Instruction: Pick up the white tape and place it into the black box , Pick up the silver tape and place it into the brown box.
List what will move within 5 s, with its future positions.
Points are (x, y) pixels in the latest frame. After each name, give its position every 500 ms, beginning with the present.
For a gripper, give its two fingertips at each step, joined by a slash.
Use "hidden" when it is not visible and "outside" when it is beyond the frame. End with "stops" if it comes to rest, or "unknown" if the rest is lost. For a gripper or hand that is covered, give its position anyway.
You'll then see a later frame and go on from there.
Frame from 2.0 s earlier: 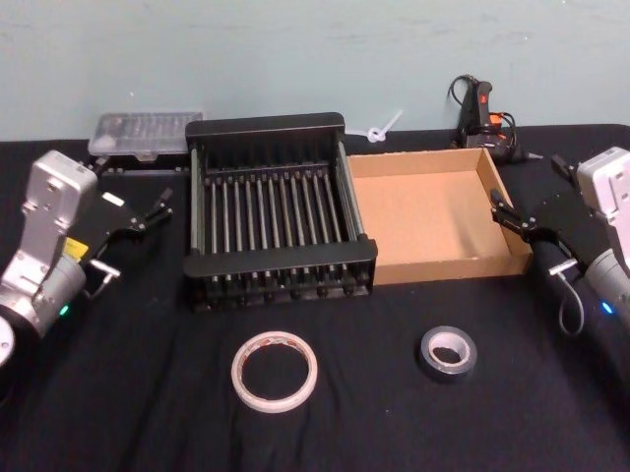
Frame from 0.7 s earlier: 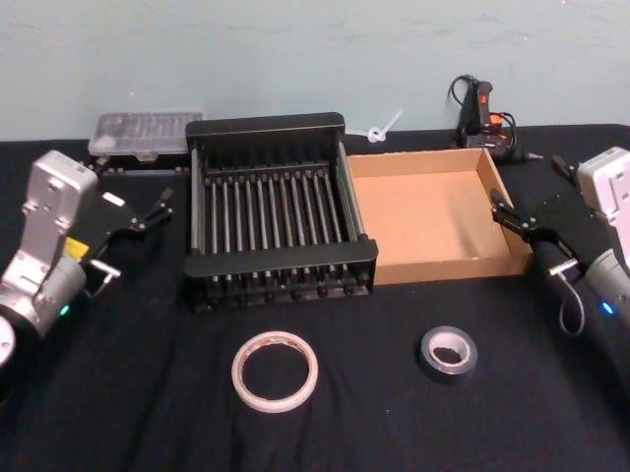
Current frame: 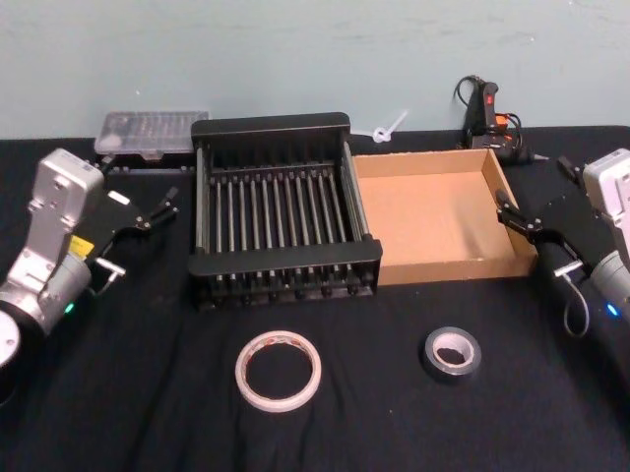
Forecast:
robot's right gripper: (500, 190)/(557, 162) (494, 194)/(551, 166) (484, 215)/(541, 188) (467, 259)/(521, 231) (458, 308)/(509, 278) (453, 330)/(502, 301) (448, 337)/(496, 307) (443, 344)/(490, 314) (445, 342)/(489, 314) (455, 335)/(478, 320) (465, 331)/(473, 326)

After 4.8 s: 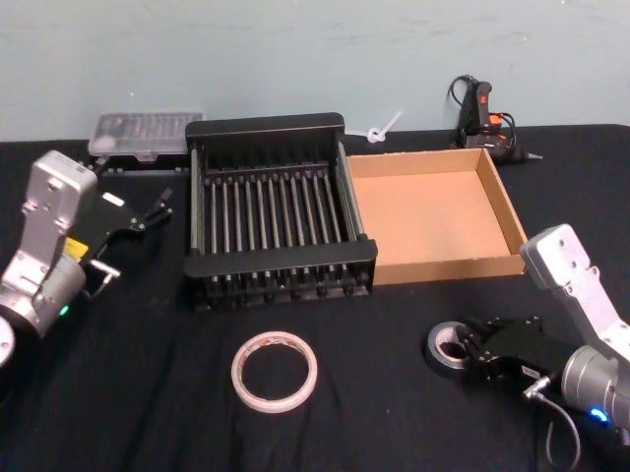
silver tape roll: (454, 349) (453, 344) (457, 294) (458, 247) (451, 206) (443, 166) (436, 168) (434, 195) (433, 200) stops
robot's right gripper: (464, 331)/(473, 325) (466, 325)/(473, 320) (470, 286)/(478, 281) (472, 224)/(480, 220) (470, 166)/(479, 162) (457, 139)/(466, 135) (445, 152)/(453, 148) (444, 152)/(455, 147) (431, 157)/(466, 141) (423, 160)/(474, 138) (423, 160)/(473, 137)

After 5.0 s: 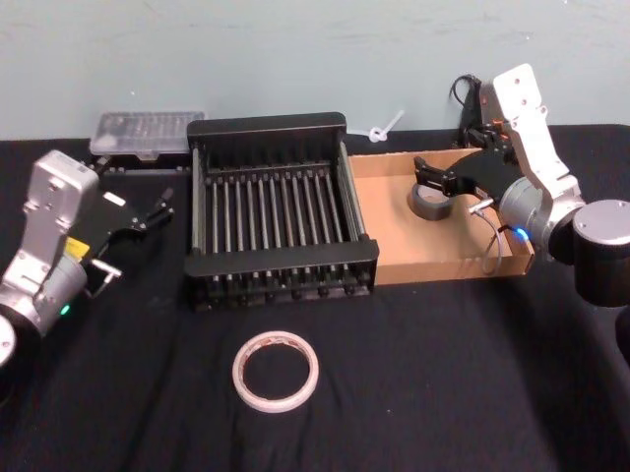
robot's right gripper: (423, 160)/(473, 137) (423, 173)/(473, 146) (425, 211)/(473, 178) (411, 279)/(451, 237) (362, 323)/(396, 275) (322, 336)/(351, 285) (300, 335)/(328, 285) (291, 336)/(321, 287) (281, 336)/(311, 288) (281, 349)/(310, 300) (280, 355)/(308, 306)

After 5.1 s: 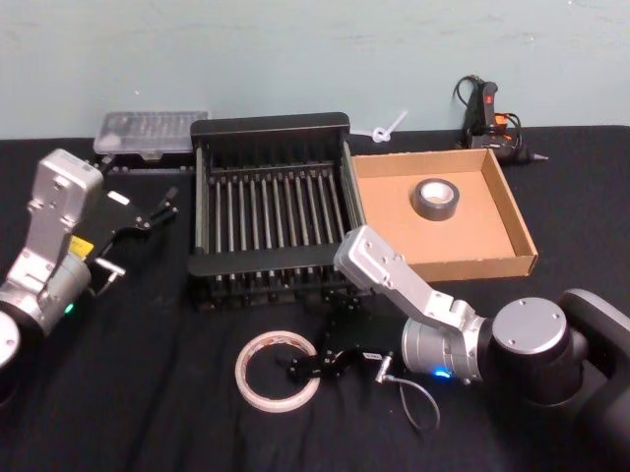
white tape roll: (279, 372) (279, 372) (279, 372) (281, 369) (283, 366) (284, 341) (292, 290) (304, 227) (309, 185) (304, 176) (306, 185)
robot's right gripper: (280, 356)/(308, 306) (280, 356)/(309, 307) (284, 346)/(303, 314) (293, 335)/(299, 325) (295, 332)/(298, 326) (292, 311)/(295, 305) (304, 261)/(308, 256) (324, 190)/(328, 185) (333, 153)/(339, 149) (327, 148)/(332, 144) (327, 148)/(332, 144)

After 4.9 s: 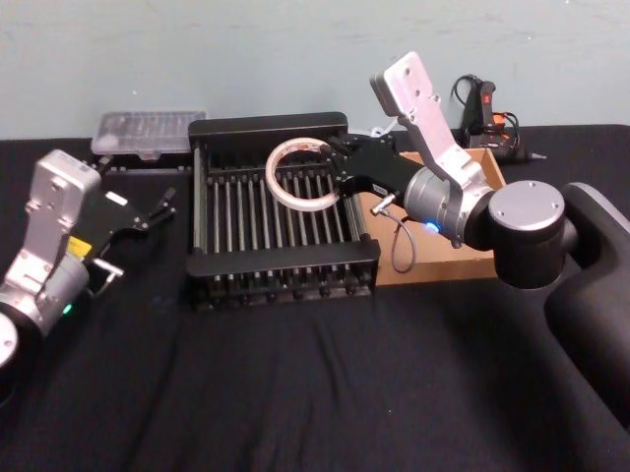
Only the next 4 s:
white tape roll: (304, 175) (311, 227) stops
robot's right gripper: (327, 148)/(332, 144) (316, 153)/(337, 138) (306, 161)/(347, 131) (304, 162)/(349, 130) (331, 149)/(379, 119) (396, 150)/(447, 125) (428, 171)/(481, 149) (434, 180)/(486, 159) (433, 180)/(486, 159)

